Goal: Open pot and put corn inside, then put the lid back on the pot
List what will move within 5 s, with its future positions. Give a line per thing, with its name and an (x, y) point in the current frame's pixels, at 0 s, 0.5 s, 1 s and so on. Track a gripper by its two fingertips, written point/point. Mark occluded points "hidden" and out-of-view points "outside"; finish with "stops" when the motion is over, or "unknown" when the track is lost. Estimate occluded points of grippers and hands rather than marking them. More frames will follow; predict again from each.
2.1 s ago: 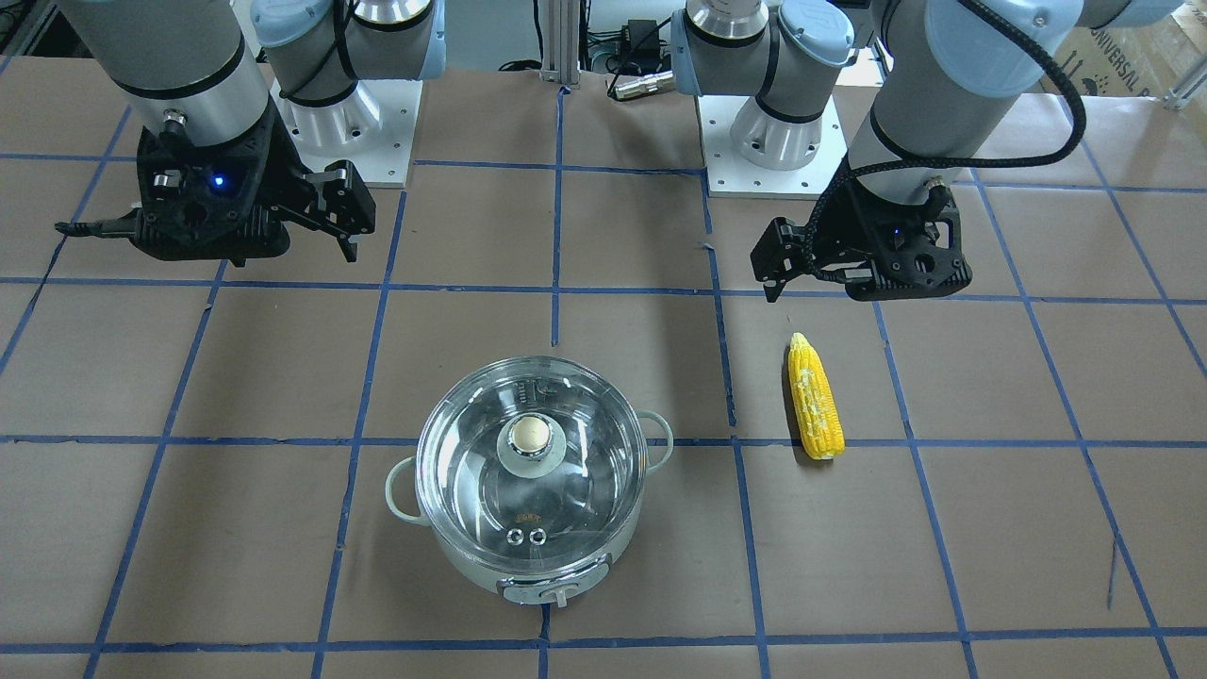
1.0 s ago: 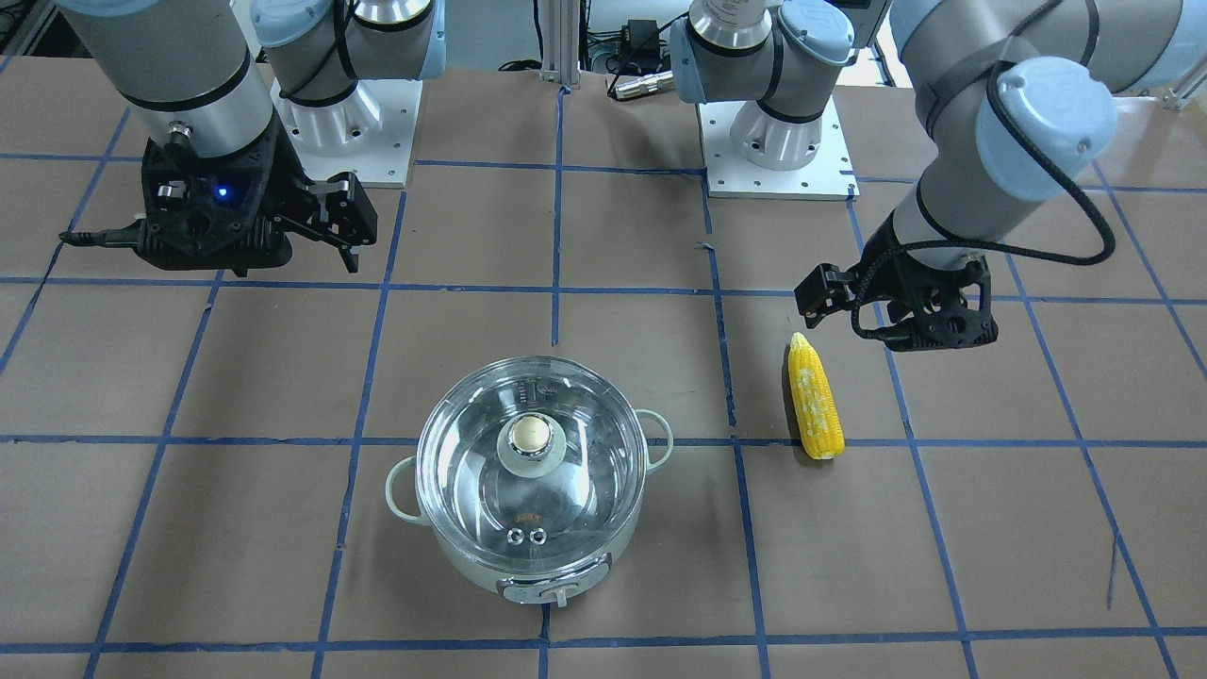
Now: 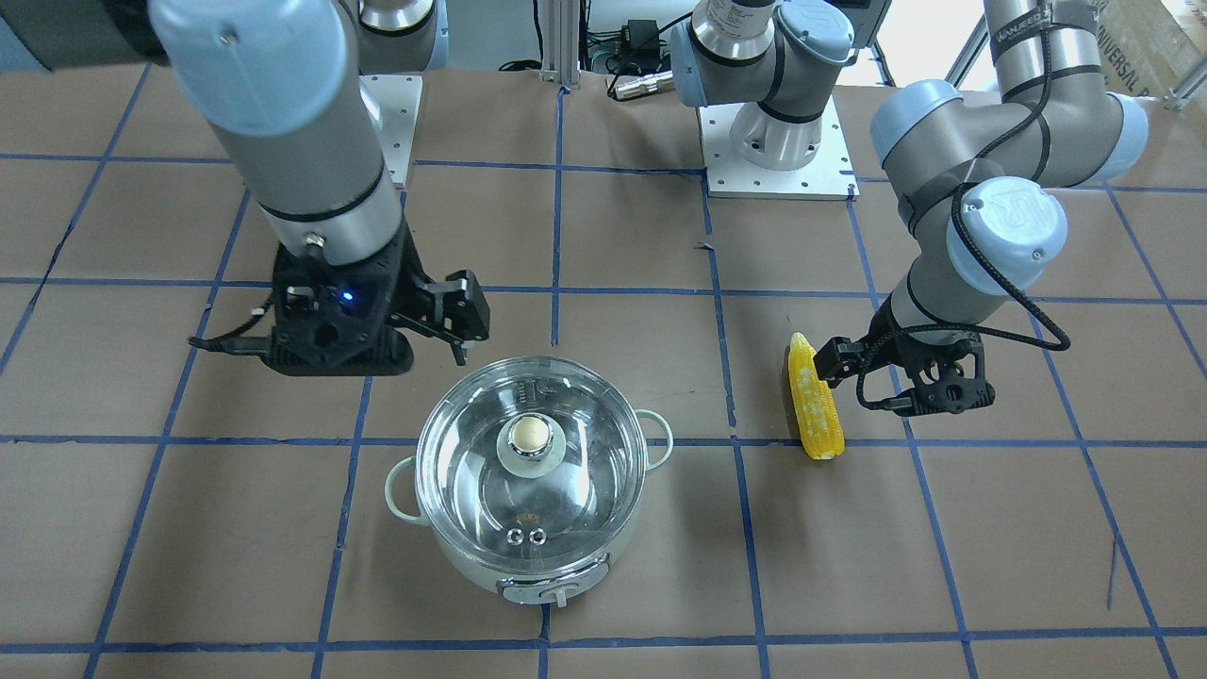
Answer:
glass pot lid: (530, 455) (530, 455) (530, 455) (530, 455) (530, 455) (523, 454) (445, 464) (300, 490) (246, 499) (223, 504) (205, 508)
yellow corn cob: (815, 398) (815, 398) (815, 398) (815, 398) (815, 398) (818, 398) (818, 391) (805, 374) (723, 400) (618, 440) (539, 470)
robot's left gripper: (903, 372)/(832, 382) (868, 377)/(803, 388) (851, 400)/(788, 408) (842, 407)/(779, 409) (840, 410)/(778, 410) (828, 417)/(803, 417) (846, 410)/(827, 411) (831, 389)/(811, 392) (704, 396)/(683, 401) (589, 453)/(567, 460) (546, 484)/(524, 491)
robot's right gripper: (459, 359)/(360, 360) (553, 420)/(465, 418) (562, 442)/(484, 438) (563, 448)/(493, 446) (551, 448)/(505, 446) (551, 445)/(504, 444) (486, 442)/(437, 442) (302, 479)/(251, 482) (217, 493)/(168, 494) stops

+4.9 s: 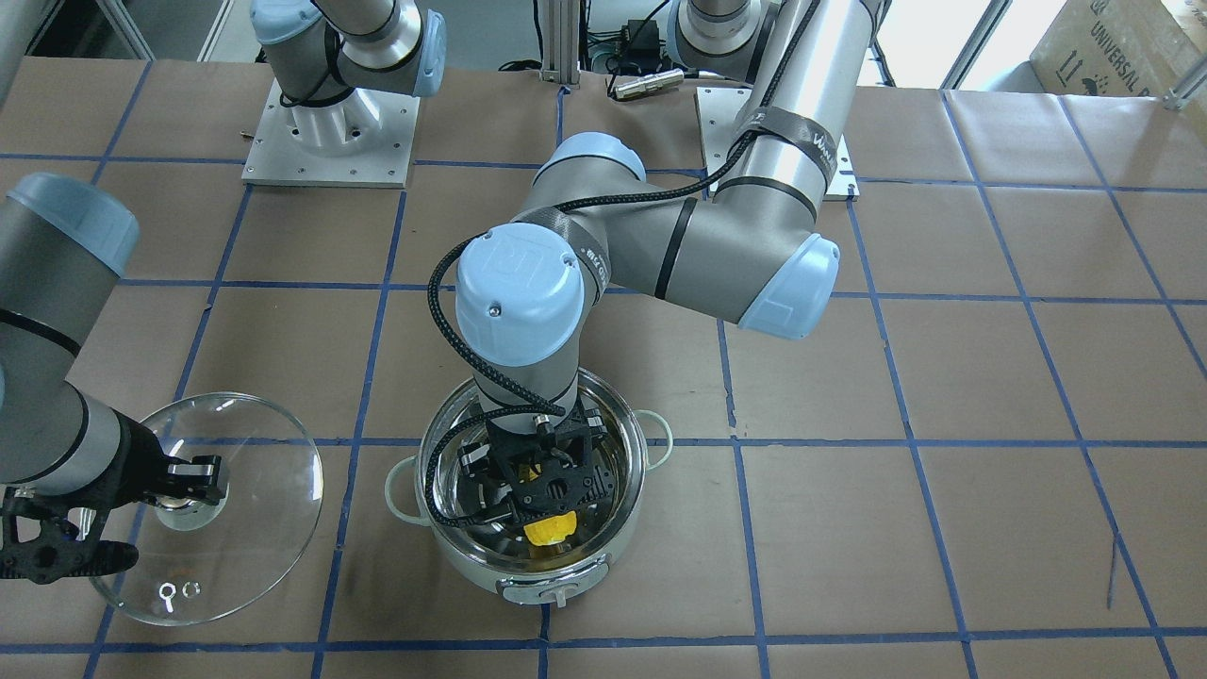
glass pot lid: (206, 507) (203, 509) (201, 510) (200, 511) (214, 506) (253, 493) (345, 471) (463, 451) (485, 458) (506, 465) (523, 469)
robot's left gripper: (549, 481)/(527, 488) (544, 486)/(526, 492) (545, 490)/(526, 493) (550, 497)/(517, 501) (581, 490)/(498, 501) (661, 495)/(574, 504) (805, 426)/(716, 427) (862, 339)/(778, 346) (869, 312)/(787, 319) stops
robot's right gripper: (213, 495)/(164, 496) (211, 496)/(163, 497) (207, 498)/(158, 499) (207, 498)/(158, 499) (205, 497)/(156, 498) (217, 483)/(164, 484) (356, 448)/(302, 450) (511, 422)/(462, 421) (537, 444)/(490, 443) (545, 452)/(497, 451) (546, 460)/(499, 459)

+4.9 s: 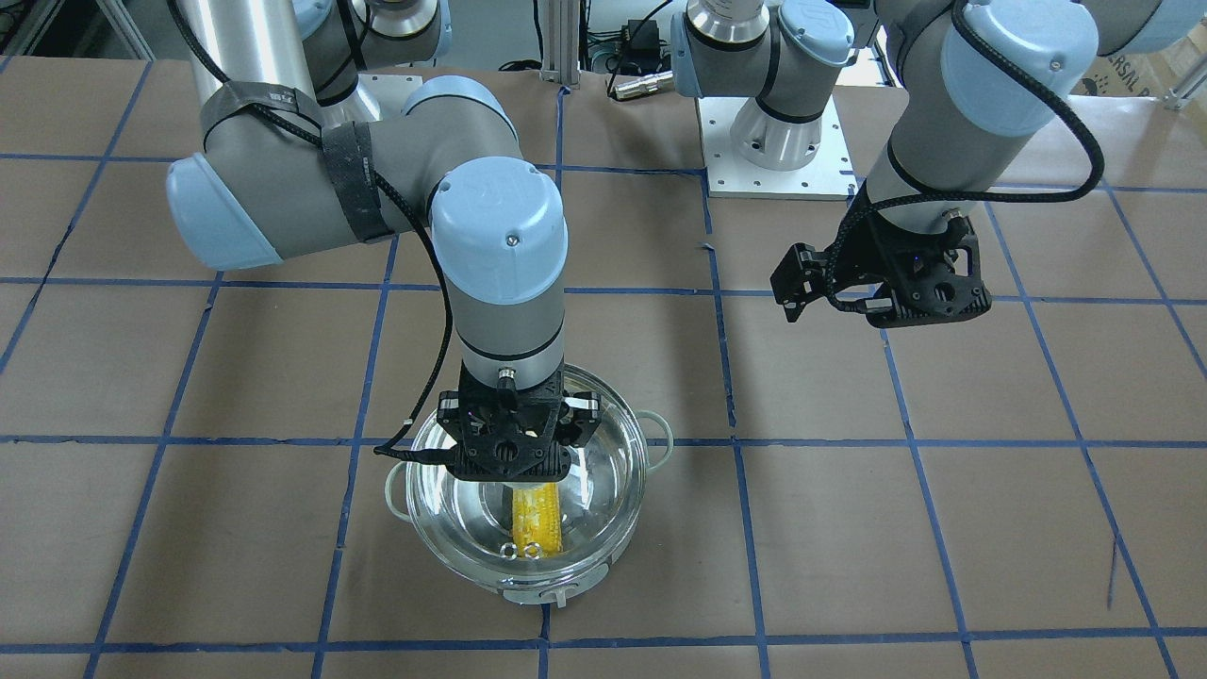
robot's left gripper: (873, 308)/(790, 316) (853, 306)/(771, 312) (860, 307)/(779, 313) (875, 309)/(795, 317) (874, 309)/(794, 317) (875, 304)/(794, 312) (886, 299)/(803, 309) (893, 301)/(810, 311) stops
robot's right gripper: (547, 458)/(499, 457) (546, 459)/(499, 458) (550, 457)/(503, 456) (548, 454)/(502, 453) (551, 451)/(505, 450) (551, 446)/(505, 446) (552, 446)/(507, 446) (562, 446)/(491, 444) (503, 433)/(413, 436) (371, 340)/(270, 353) (337, 269)/(236, 279)

